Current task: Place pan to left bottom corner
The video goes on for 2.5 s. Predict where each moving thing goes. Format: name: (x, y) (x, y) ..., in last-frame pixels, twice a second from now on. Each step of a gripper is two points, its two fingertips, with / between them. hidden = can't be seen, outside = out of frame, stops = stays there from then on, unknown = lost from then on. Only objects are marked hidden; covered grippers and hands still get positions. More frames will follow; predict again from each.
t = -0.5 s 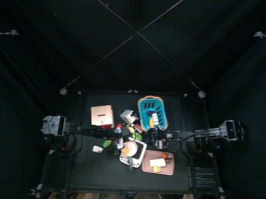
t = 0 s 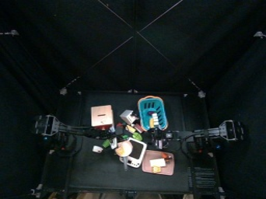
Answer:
small pink pan with gray handle: (124, 151) (109, 162) (105, 163) stops
left gripper: (116, 151)/(119, 149) (101, 160)/(104, 158) (98, 161)/(101, 159) (97, 161)/(101, 160) (97, 160)/(101, 159) (96, 159)/(102, 157)

